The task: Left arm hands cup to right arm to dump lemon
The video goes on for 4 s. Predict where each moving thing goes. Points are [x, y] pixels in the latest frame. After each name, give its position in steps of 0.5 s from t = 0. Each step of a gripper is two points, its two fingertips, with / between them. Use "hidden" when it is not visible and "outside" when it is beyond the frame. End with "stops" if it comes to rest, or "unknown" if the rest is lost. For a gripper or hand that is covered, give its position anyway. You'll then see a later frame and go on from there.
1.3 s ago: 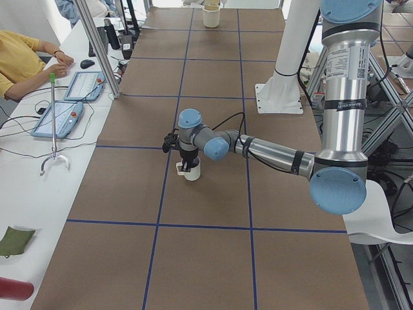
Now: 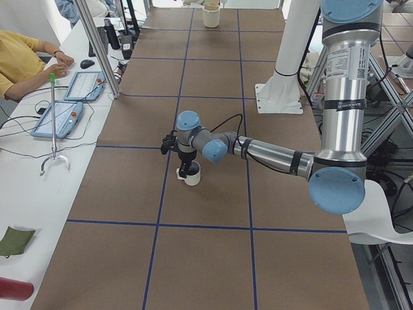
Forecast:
robot's left gripper: [181, 178]/[186, 164] [168, 196]/[178, 179] [173, 222]/[185, 201] [180, 231]/[189, 209] [178, 226]/[186, 203] stops
robot's right gripper: [176, 2]/outside [179, 5]/outside [186, 8]/[184, 2] [191, 7]/[190, 1] stops

